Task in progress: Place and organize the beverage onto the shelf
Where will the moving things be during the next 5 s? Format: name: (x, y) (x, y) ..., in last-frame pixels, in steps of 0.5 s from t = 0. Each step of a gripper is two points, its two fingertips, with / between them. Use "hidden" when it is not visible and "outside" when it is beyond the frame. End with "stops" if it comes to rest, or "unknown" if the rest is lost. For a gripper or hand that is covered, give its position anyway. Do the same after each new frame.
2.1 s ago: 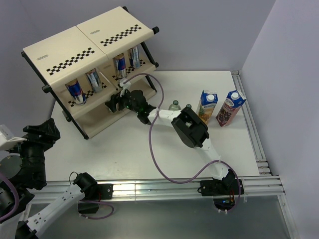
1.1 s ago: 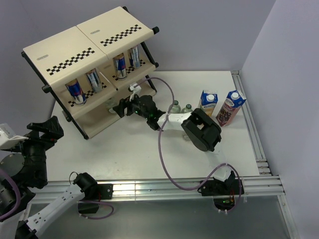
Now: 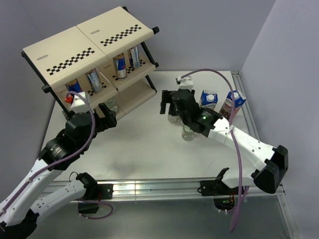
clear glass bottle with green cap: (188, 131) (188, 131) (188, 131) (188, 131) (187, 132) (182, 132) (168, 129) (161, 130) (159, 130) (155, 130) (145, 130)
robot's left gripper: (96, 116)/(114, 112) (101, 117)/(119, 114) (100, 118)/(118, 115) (105, 119)/(123, 116) (121, 120)/(138, 119) (147, 126)/(162, 134) (152, 129)/(167, 140) (150, 129)/(166, 137) (153, 129)/(163, 134) (148, 129)/(161, 133) (139, 129)/(151, 132)
robot's right gripper: (162, 103)/(179, 103) (187, 114)/(201, 117) (188, 116)/(196, 118) (190, 118)/(195, 119) (189, 118)/(194, 119) (182, 119)/(188, 119) (162, 117)/(168, 116) (154, 124)/(160, 121) (151, 123)/(157, 120) (147, 122)/(156, 118) (140, 122)/(159, 115)

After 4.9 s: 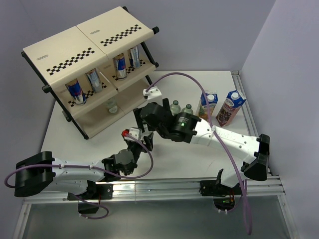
clear glass bottle with green cap: (147, 130) (135, 129) (121, 130) (108, 130) (100, 128) (101, 124) (116, 118) (126, 98) (112, 89) (108, 87) hidden
robot's left gripper: (139, 129)/(152, 132) (128, 131)/(141, 132) (110, 129)/(122, 124) (103, 137)/(114, 131) (93, 138)/(105, 132) (92, 134)/(102, 126) (113, 125)/(125, 118) (125, 109)/(139, 102) (116, 97)/(129, 87) (112, 99)/(122, 87) (119, 98)/(130, 87)
robot's right gripper: (140, 122)/(159, 115) (151, 111)/(171, 107) (163, 116)/(182, 113) (167, 113)/(185, 111) (164, 114)/(182, 112) (163, 115)/(181, 112) (171, 107)/(190, 106) (177, 104)/(196, 104) (178, 102)/(197, 102) (182, 101)/(201, 102) (183, 102)/(202, 103)

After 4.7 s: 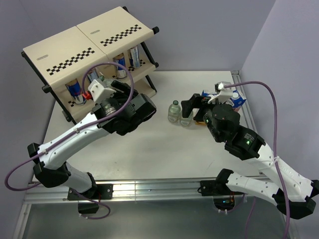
robot's left gripper: (114, 97)/(124, 85) (132, 95)/(143, 84) (115, 77)/(125, 65) (125, 61)/(139, 55) (145, 56)/(162, 53) (133, 107)/(147, 107) (110, 113)/(123, 110) (103, 124)/(115, 118) (95, 122)/(105, 115) (89, 121)/(100, 114) (86, 117)/(96, 110)
robot's right gripper: (183, 101)/(202, 102) (183, 102)/(202, 103) (191, 102)/(209, 103) (191, 100)/(209, 102) (193, 99)/(212, 101) (196, 100)/(214, 101) (188, 102)/(207, 102) (185, 102)/(204, 101) stops

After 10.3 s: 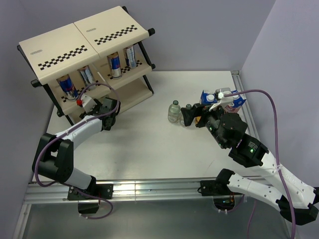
clear glass bottle with green cap: hidden hidden hidden (144, 136) (152, 144) (155, 151) (153, 149) (152, 147) (151, 145) stops
robot's left gripper: (89, 121)/(96, 112) (89, 121)/(99, 112) (102, 124)/(113, 119) (133, 133)/(143, 135) (148, 143)/(153, 150) (150, 147)/(154, 155) (148, 146)/(154, 154) (147, 142)/(153, 150) (144, 138)/(151, 146) (145, 140)/(151, 148) (147, 137)/(153, 144)
robot's right gripper: (182, 107)/(201, 104) (181, 109)/(199, 105) (179, 110)/(197, 106) (160, 120)/(172, 113) (141, 130)/(151, 122) (136, 139)/(142, 132) (137, 138)/(140, 133) (142, 131)/(146, 127) (139, 133)/(147, 126) (139, 130)/(143, 126) (142, 126)/(147, 123)

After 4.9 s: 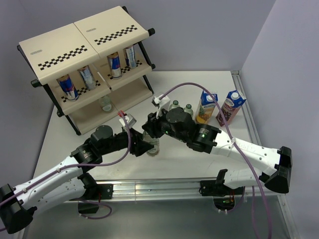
clear glass bottle with green cap: (152, 143) (147, 147) (148, 144) (147, 142) (141, 139) hidden hidden hidden hidden hidden hidden
robot's left gripper: (147, 137)/(153, 145) (144, 128)/(152, 137) (144, 129)/(153, 139) (147, 132)/(154, 140) (132, 127)/(142, 131) (107, 121)/(119, 118) (91, 118)/(103, 113) (85, 116)/(96, 110) (81, 113)/(92, 106) (80, 112)/(90, 105) (80, 110)/(90, 104)
robot's right gripper: (142, 126)/(147, 123) (140, 129)/(144, 126) (141, 127)/(145, 124) (140, 127)/(144, 123) (134, 119)/(146, 110) (158, 108)/(172, 102) (163, 108)/(177, 102) (165, 109)/(178, 103) (169, 112)/(182, 104) (171, 114)/(183, 106) (172, 116)/(183, 107)

